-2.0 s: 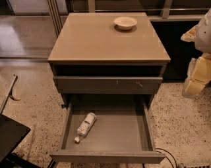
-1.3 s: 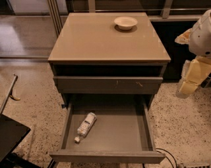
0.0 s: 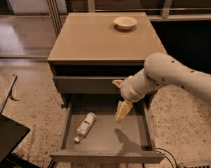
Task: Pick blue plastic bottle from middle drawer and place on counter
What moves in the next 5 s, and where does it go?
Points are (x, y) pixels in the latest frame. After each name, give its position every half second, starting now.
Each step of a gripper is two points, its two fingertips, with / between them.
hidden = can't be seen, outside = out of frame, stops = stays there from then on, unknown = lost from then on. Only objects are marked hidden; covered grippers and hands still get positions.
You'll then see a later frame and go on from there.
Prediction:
robot gripper: (112, 82)/(117, 121) (104, 89)/(109, 127) (100, 95)/(105, 131) (96, 102)/(102, 136) (88, 107)/(94, 140) (81, 110)/(89, 141) (81, 110)/(89, 141) (82, 108)/(92, 138) (82, 108)/(93, 137) (82, 110)/(93, 135) (82, 112)/(90, 132)

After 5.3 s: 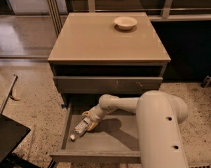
clear plastic bottle: (83, 126) (83, 128) (87, 129) (90, 128) (93, 125) (88, 116) (86, 107) (86, 98) (85, 89) (89, 69) (93, 52)
robot gripper: (82, 114)/(88, 131) (85, 117)/(90, 131) (89, 118)/(93, 132) (94, 118)/(98, 132) (96, 115)/(101, 130) (93, 105)/(98, 120) (91, 95)/(97, 111) (90, 86)/(96, 102) (90, 76)/(96, 93) (93, 56)/(99, 74) (97, 38)/(102, 57)

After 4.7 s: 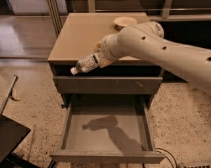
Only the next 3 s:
clear plastic bottle: (90, 62) (93, 48) (94, 38) (95, 39) (96, 38) (98, 39) (102, 43)
robot gripper: (94, 49)/(101, 68) (98, 35)/(102, 54) (101, 26)/(103, 46) (102, 28)/(103, 46) (103, 29)/(103, 46) (104, 26)/(104, 47) (106, 20)/(105, 52)

